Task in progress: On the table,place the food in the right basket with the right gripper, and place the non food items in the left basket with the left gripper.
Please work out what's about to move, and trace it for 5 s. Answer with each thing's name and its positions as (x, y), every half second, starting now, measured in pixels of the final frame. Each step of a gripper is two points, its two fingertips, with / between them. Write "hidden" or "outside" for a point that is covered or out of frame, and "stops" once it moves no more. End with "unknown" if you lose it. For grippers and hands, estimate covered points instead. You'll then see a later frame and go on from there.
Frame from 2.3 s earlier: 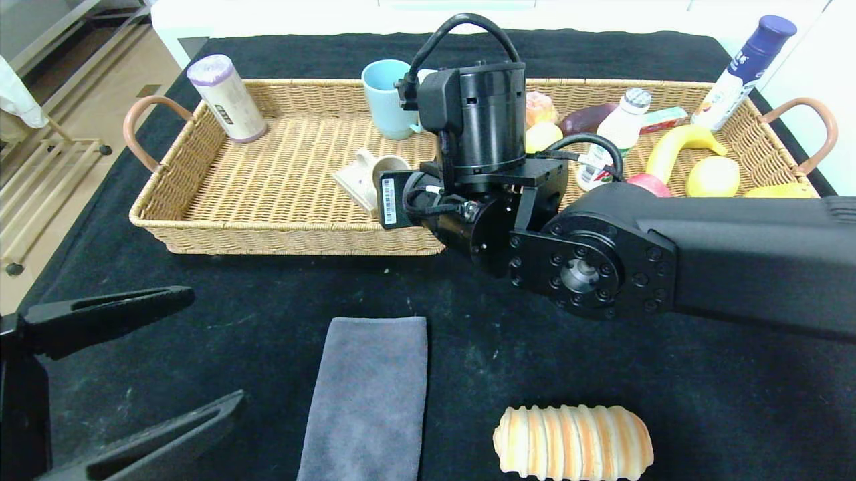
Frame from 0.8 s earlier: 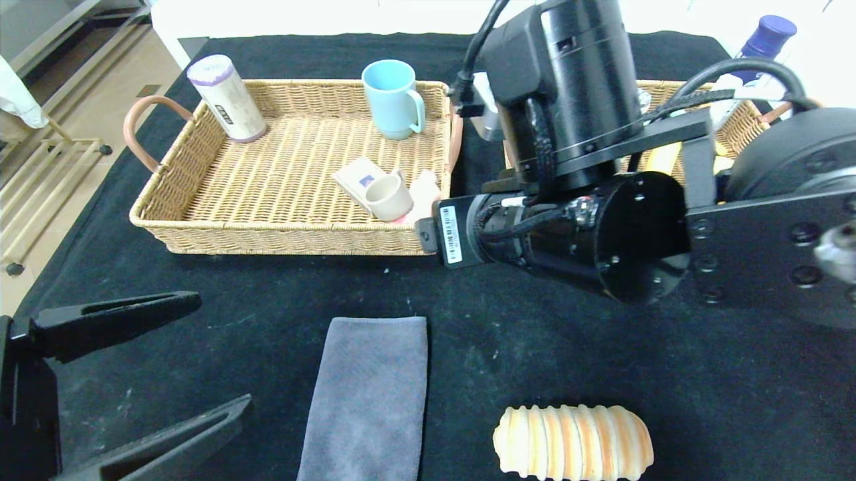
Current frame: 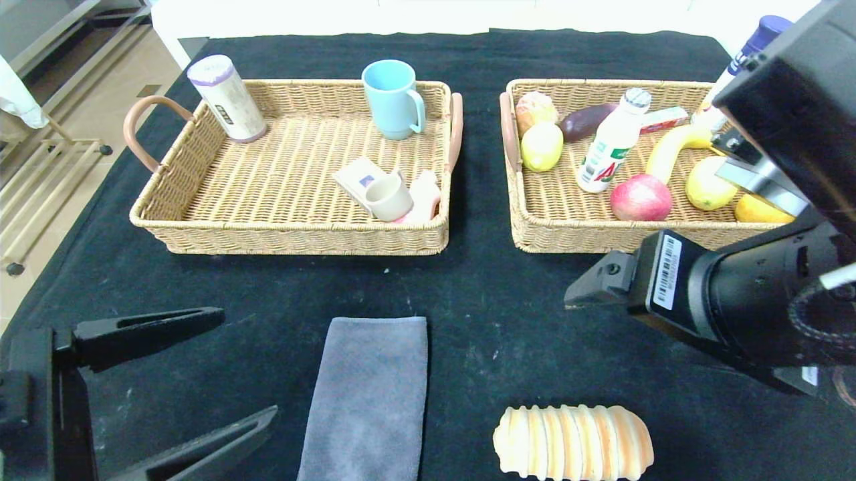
robot's left gripper: (221, 318)/(268, 417) (234, 325)/(282, 422) (230, 323)/(279, 421) (232, 325)/(280, 423) (237, 326)/(285, 422) (237, 326)/(285, 422) (239, 330)/(287, 426) (241, 333)/(288, 430) (245, 339)/(291, 442) stops
robot's right gripper: (574, 300)/(676, 352) (573, 353)/(677, 420) (540, 382)/(638, 443) (541, 403)/(641, 464) (551, 416)/outside (538, 418)/outside (546, 415)/(641, 480) (541, 416)/outside (536, 419)/outside (548, 431)/(609, 473) (566, 442)/(592, 460)

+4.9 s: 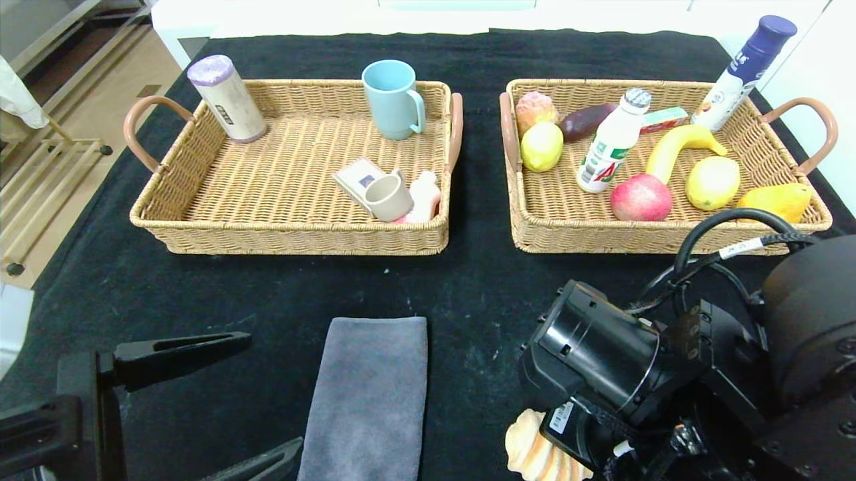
ridged bread roll: (579, 450) (581, 451) (599, 450) (629, 446) (700, 398) (719, 297) (718, 207) (704, 155) (697, 142) (683, 148) (676, 153)
robot's left gripper: (247, 343)/(292, 448) (247, 343)/(292, 448) (251, 347)/(295, 456) (251, 349)/(295, 459) (253, 351)/(297, 461) (256, 354)/(299, 463) (260, 358)/(302, 472) stops
robot's right gripper: (562, 439)/(595, 462) (568, 443)/(590, 459) (577, 446)/(598, 458) (625, 450)/(648, 456) (699, 411)/(721, 408) (714, 301)/(733, 297) (714, 215)/(731, 213) (701, 169)/(718, 168) (708, 146)/(724, 145) (696, 145)/(739, 143) (684, 148)/(750, 146)

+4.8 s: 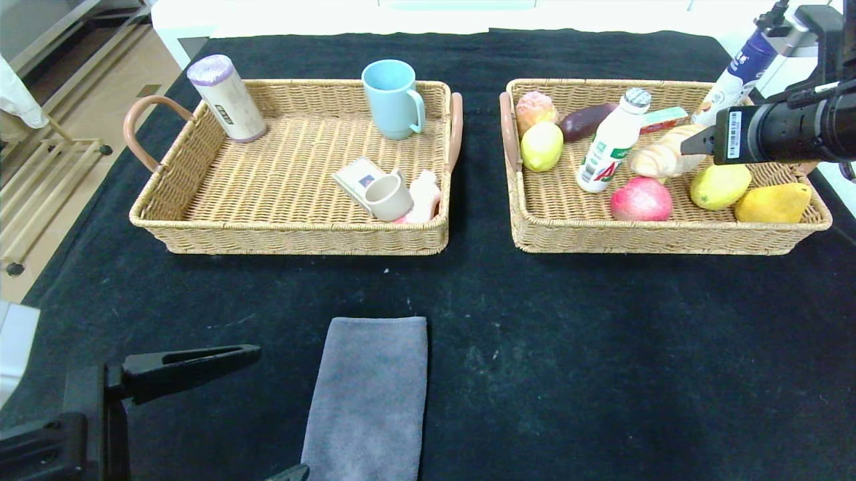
robot's left gripper: (257, 356)/(299, 472) (255, 356)/(297, 474) (250, 348)/(294, 461) (243, 343)/(289, 451) (215, 332)/(276, 416) (211, 334)/(275, 408) (221, 320)/(297, 364) (282, 347)/(368, 372) (294, 378)/(386, 395) (313, 384)/(401, 402) (321, 390)/(401, 406)
robot's right gripper: (688, 146)/(747, 144) (681, 151)/(754, 148) (685, 186)/(766, 179) (700, 303)/(755, 263) (728, 400)/(749, 313) (723, 410)/(748, 321) (713, 422)/(740, 334) (703, 411)/(734, 330) (691, 414)/(724, 338) (691, 418)/(725, 340) (688, 429)/(721, 350)

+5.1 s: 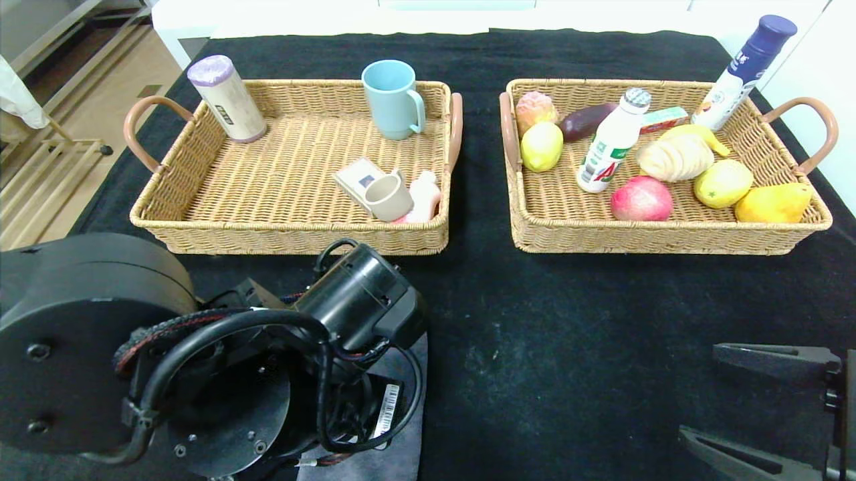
gray towel: (368, 401) (365, 405) (363, 404) (344, 394) (288, 346) (254, 255) (266, 197) (282, 141) (308, 122) (332, 139) (342, 161)
robot's left gripper: (325, 391)/(396, 406) (359, 403)/(365, 404) (359, 406)/(364, 407) (337, 382)/(343, 383) (263, 326)/(269, 326) (211, 241)/(217, 239) (211, 141)/(217, 139) (234, 89)/(240, 87) (276, 79)/(281, 77) (311, 123)/(315, 123) (327, 170)/(331, 170)
robot's right gripper: (688, 430)/(720, 351) (688, 436)/(720, 355) (687, 437)/(719, 357) (686, 444)/(717, 362) (680, 455)/(709, 371) (677, 462)/(706, 375) (676, 463)/(705, 377) (683, 462)/(711, 373) (687, 461)/(715, 371) stops

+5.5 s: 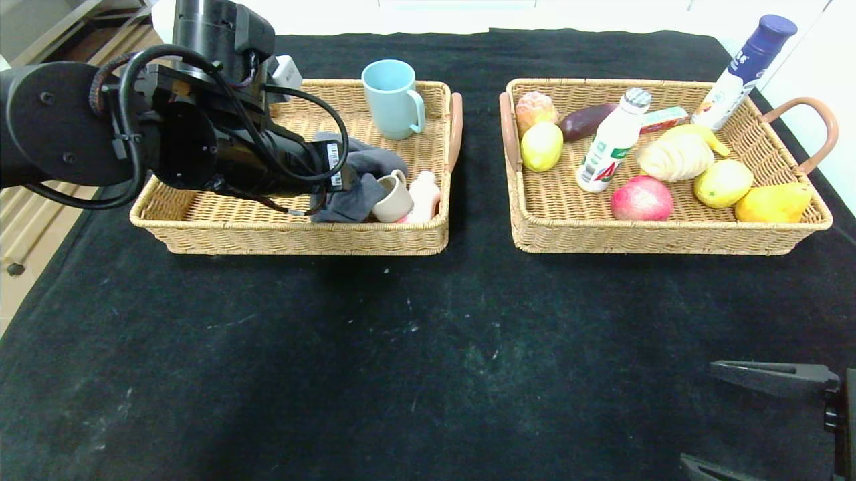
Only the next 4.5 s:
robot's left gripper: (312, 180)/(348, 176) (298, 182)/(354, 175) (281, 189)/(348, 182) (242, 222)/(325, 224) (100, 278)/(189, 303) outside outside outside outside outside
robot's right gripper: (689, 458)/(717, 369) (689, 458)/(718, 369) (699, 452)/(727, 362) (719, 400)/(755, 326) (820, 367)/outside outside outside outside outside outside

